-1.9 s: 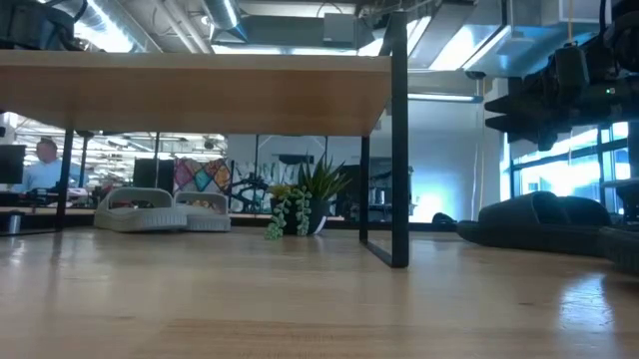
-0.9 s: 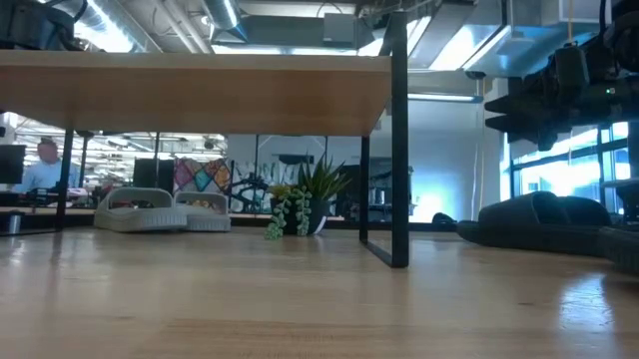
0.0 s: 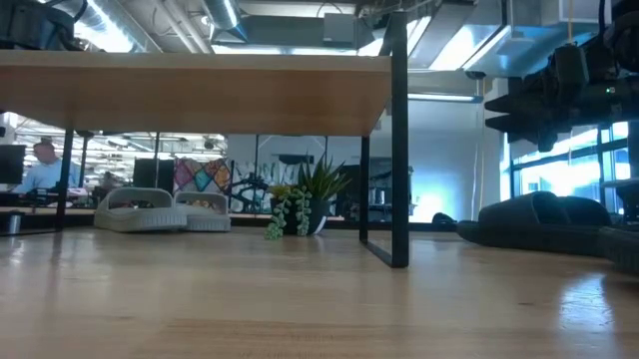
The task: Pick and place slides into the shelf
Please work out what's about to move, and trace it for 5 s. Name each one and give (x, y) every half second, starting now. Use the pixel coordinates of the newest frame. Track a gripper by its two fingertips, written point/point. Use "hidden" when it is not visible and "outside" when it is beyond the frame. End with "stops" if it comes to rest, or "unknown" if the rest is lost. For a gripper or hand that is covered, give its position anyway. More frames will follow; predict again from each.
black slide sandal: (573, 222) (573, 222) (573, 222) (573, 222) (573, 222) (573, 222) (573, 222) (573, 222) (573, 222) (585, 182) (507, 76)
right gripper: (484, 106)/(485, 123) (484, 106)/(485, 123) (487, 108)/(488, 123) (507, 122)/(500, 131) (527, 136)/(511, 139) (544, 161)/(525, 161) (560, 189)/(540, 187) (576, 216)/(555, 212) (571, 220)/(561, 218) (567, 182)/(559, 182) (505, 48)/(498, 48)

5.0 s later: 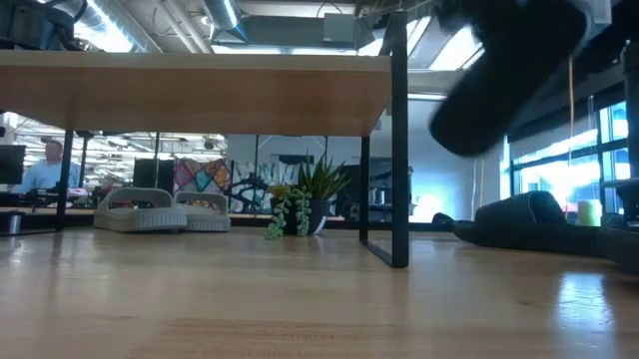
black slide sandal: (507, 76) (418, 41) (356, 19) (335, 20) (321, 26) (319, 30) (316, 32) (312, 36) (307, 39) (302, 41) (301, 42)
left gripper: (88, 64)/(88, 80) (88, 64)/(88, 80) (88, 64)/(88, 80) (88, 64)/(88, 80) (88, 64)/(88, 80) (88, 64)/(88, 80) (88, 64)/(88, 80) (88, 64)/(88, 80) (88, 64)/(88, 80) (115, 63)/(115, 77) (160, 47)/(159, 61)
right gripper: (505, 48)/(498, 48) outside outside outside (333, 16)/(325, 16) (324, 29)/(316, 29) (315, 33)/(307, 33) (304, 38)/(295, 38) (301, 34)/(282, 35) (311, 17)/(294, 15) outside

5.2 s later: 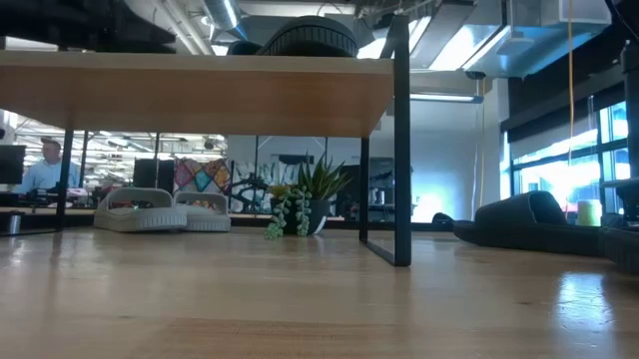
black slide sandal: (301, 42) (301, 42) (301, 42) (301, 42) (301, 42) (310, 40) (316, 40) (316, 40) (321, 40) (342, 38) (342, 36)
wooden shelf with black metal legs: (194, 121) (194, 121) (194, 121) (194, 121) (194, 121) (204, 121) (215, 122) (215, 122) (220, 122) (241, 122) (244, 122)
left gripper: (177, 38)/(176, 52) (192, 35)/(197, 52) (180, 41)/(183, 55) (162, 51)/(162, 65) (166, 63)/(163, 73) (201, 73)/(195, 79) (221, 76)/(214, 82) (219, 76)/(212, 82) (222, 78)/(215, 84) (248, 78)/(241, 84) (259, 79)/(251, 85)
right gripper: outside outside outside (359, 2)/(353, 25) (429, 9)/(417, 38) (461, 18)/(444, 47) (462, 21)/(446, 51) (464, 29)/(448, 58) (466, 35)/(448, 64) (461, 40)/(445, 69) (448, 52)/(437, 82)

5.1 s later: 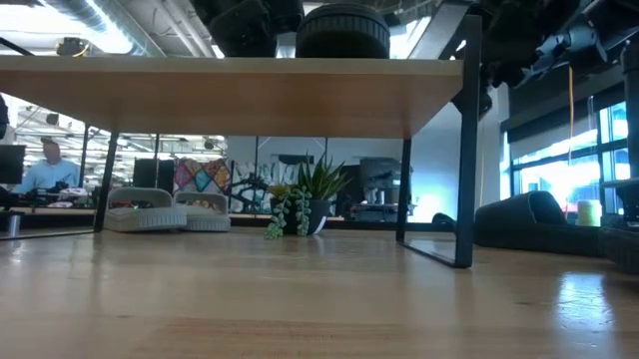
black slide sandal: (342, 36) (344, 37) (350, 35) (362, 35) (380, 34) (389, 34) (398, 35) (407, 35) stops
left gripper: (262, 80)/(254, 85) (267, 80)/(259, 85) (277, 80)/(269, 85) (293, 78)/(285, 84) (307, 76)/(298, 83) (320, 73)/(311, 81) (334, 70)/(325, 79) (347, 68)/(338, 77) (329, 52)/(324, 66) (312, 37)/(310, 55) (268, 32)/(266, 49)
right gripper: (445, 54)/(435, 85) (444, 53)/(435, 84) (443, 53)/(434, 84) (443, 53)/(434, 84) (443, 53)/(434, 84) (443, 64)/(435, 94) (442, 76)/(435, 105) (441, 88)/(435, 116) (448, 87)/(441, 113) (454, 87)/(446, 111) (481, 88)/(475, 121)

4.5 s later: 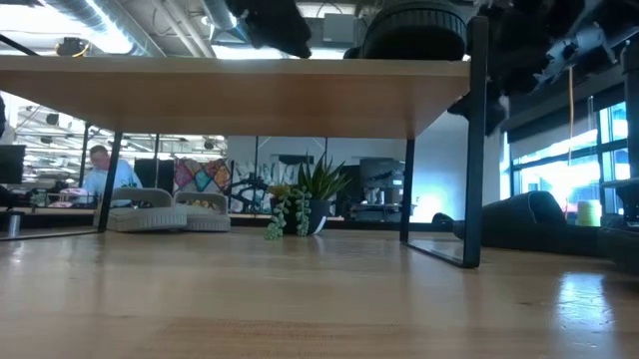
black slide sandal: (412, 35) (412, 35) (412, 35) (412, 35) (412, 35) (407, 34) (396, 34) (390, 34) stops
black slide sandal: (535, 226) (535, 226) (535, 226) (535, 226) (535, 226) (535, 226) (539, 222) (517, 143) (452, 34) (315, 4) (287, 14)
wooden shelf with black metal legs: (250, 122) (250, 122) (250, 122) (250, 122) (250, 122) (246, 122) (239, 122) stops
left gripper: (312, 37)/(310, 55) (268, 32)/(266, 49) (227, 29)/(225, 44) (204, 32)/(202, 46) (204, 35)/(202, 49) (204, 35)/(202, 49) (204, 36)/(202, 49) (203, 35)/(201, 49) (203, 33)/(201, 47) (204, 26)/(205, 41) (212, 31)/(215, 39)
right gripper: (454, 87)/(446, 111) (481, 88)/(475, 121) (515, 106)/(505, 137) (564, 172)/(536, 170) (558, 182)/(532, 178) (544, 199)/(518, 193) (540, 206)/(523, 204) (515, 125)/(506, 125) (483, 18)/(475, 18) outside outside

